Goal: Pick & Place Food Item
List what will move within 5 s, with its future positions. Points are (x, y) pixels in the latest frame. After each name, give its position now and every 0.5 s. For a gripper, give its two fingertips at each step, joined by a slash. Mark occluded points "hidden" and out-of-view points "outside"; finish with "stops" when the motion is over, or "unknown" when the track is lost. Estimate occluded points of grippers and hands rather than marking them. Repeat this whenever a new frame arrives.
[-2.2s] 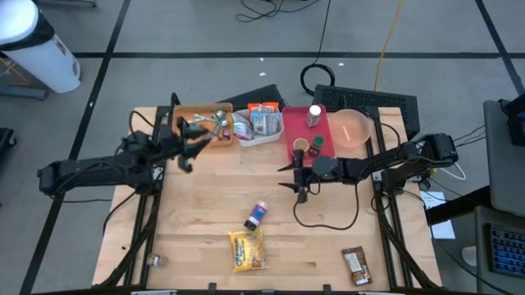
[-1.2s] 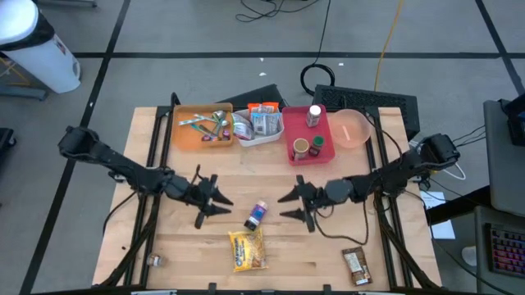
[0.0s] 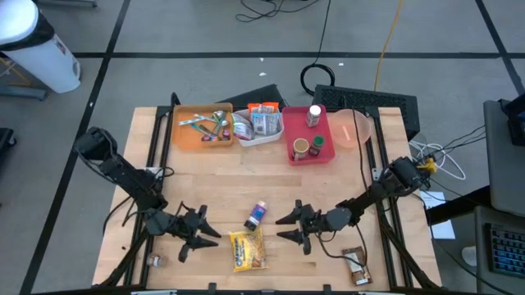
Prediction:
robot's left gripper: (221, 239)/(218, 246) (228, 226)/(227, 234) (241, 191)/(241, 199) (242, 162)/(244, 169) (241, 156)/(244, 163) (244, 162)/(246, 169) (245, 165)/(248, 178) (243, 162)/(247, 178) (228, 155)/(231, 172) (224, 153)/(227, 169) (227, 161)/(228, 177)
robot's right gripper: (277, 233)/(275, 223) (273, 223)/(272, 213) (266, 198)/(268, 189) (265, 176)/(269, 168) (265, 172)/(269, 164) (263, 185)/(265, 177) (264, 197)/(264, 185) (266, 209)/(260, 192) (276, 197)/(272, 178) (271, 203)/(265, 185) (263, 217)/(253, 202)

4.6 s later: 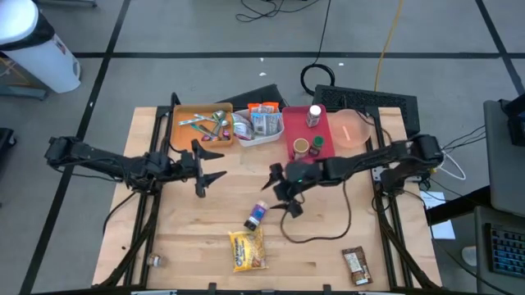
purple-labeled spice bottle: (256, 216) (256, 216) (256, 216) (255, 215) (255, 214) (254, 213) (250, 208) (241, 193) (244, 192) (247, 181) (252, 174)
robot's left gripper: (225, 155)/(227, 171) (227, 163)/(228, 179) (227, 164)/(228, 180) (227, 165)/(228, 180) (227, 165)/(228, 180) (227, 165)/(228, 180) (227, 165)/(228, 181) (227, 166)/(228, 182) (227, 164)/(227, 180) (235, 166)/(235, 183) (248, 163)/(249, 180)
robot's right gripper: (270, 207)/(263, 189) (262, 219)/(253, 204) (265, 216)/(255, 203) (267, 214)/(257, 201) (266, 213)/(257, 201) (266, 210)/(259, 202) (265, 209)/(260, 201) (251, 192)/(248, 182) (252, 195)/(249, 186) (254, 183)/(252, 173) (254, 182)/(253, 171)

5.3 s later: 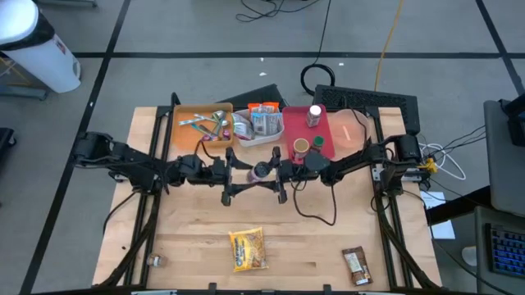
purple-labeled spice bottle: (258, 172) (258, 172) (258, 172) (258, 172) (258, 173) (258, 173) (258, 172) (259, 170) (259, 170) (259, 170) (266, 161)
robot's right gripper: (253, 181)/(252, 171) (253, 182)/(252, 172) (253, 182)/(252, 172) (253, 183)/(252, 172) (254, 186)/(252, 169) (261, 185)/(259, 167) (270, 175)/(267, 158) (267, 176)/(263, 159) (260, 176)/(257, 160) stops

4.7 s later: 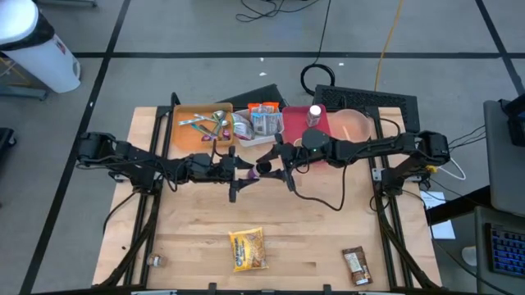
purple-labeled spice bottle: (259, 170) (271, 155) (283, 141) (290, 126) (291, 116) stops
robot's left gripper: (259, 168)/(259, 180) (259, 166)/(259, 181) (249, 159)/(250, 176) (241, 160)/(241, 178) stops
robot's right gripper: (259, 173)/(257, 162) (264, 170)/(262, 159) (277, 152)/(278, 140) (286, 124)/(291, 114) (285, 113)/(291, 104) (287, 110)/(293, 103) (285, 111)/(291, 105) (286, 111)/(292, 105) (286, 112)/(292, 106) (285, 113)/(292, 106) (284, 109)/(293, 99)

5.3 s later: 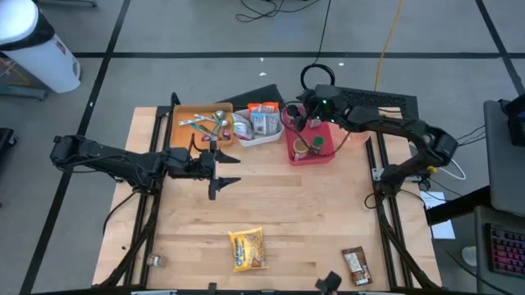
yellow snack bag: (248, 250) (248, 250) (248, 250) (250, 253) (253, 258) (253, 260) (254, 262) (255, 264) (255, 264) (255, 261) (256, 256)
robot's left gripper: (241, 161)/(242, 178) (241, 179)/(237, 196) (238, 201)/(237, 214) (238, 233)/(236, 244) (242, 244)/(239, 256) (244, 255)/(242, 260) (246, 247)/(246, 256) (244, 251)/(243, 263) (239, 250)/(240, 261) (240, 253)/(241, 257) (243, 255)/(243, 255)
robot's right gripper: (287, 110)/(296, 98) (277, 148)/(279, 134) (286, 206)/(283, 191) (288, 222)/(285, 208) (293, 232)/(291, 216) (298, 238)/(297, 222) (301, 241)/(300, 225) stops

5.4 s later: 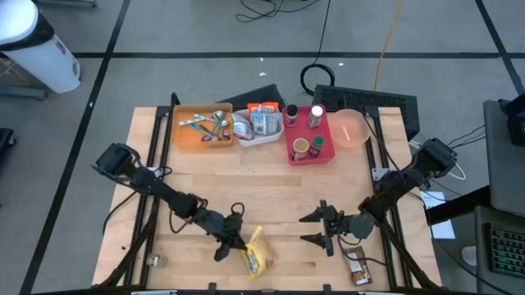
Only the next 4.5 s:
yellow snack bag: (257, 252) (249, 238) (251, 222) (249, 228) (253, 239) (258, 237) (261, 233) (262, 229) (260, 224) (258, 220)
robot's left gripper: (247, 249)/(247, 249) (246, 239)/(246, 239) (248, 225)/(248, 225) (246, 228)/(246, 228) (250, 240)/(250, 240) (256, 237)/(256, 237) (259, 230)/(259, 230) (260, 229)/(260, 229) (263, 221)/(263, 223) (265, 208)/(260, 219)
robot's right gripper: (300, 238)/(300, 222) (295, 228)/(296, 212) (288, 222)/(285, 206) (280, 207)/(274, 192) (275, 211)/(269, 196) (275, 222)/(266, 208) (274, 224)/(265, 212) (269, 218)/(266, 214) (266, 214)/(266, 214) (265, 212)/(265, 212)

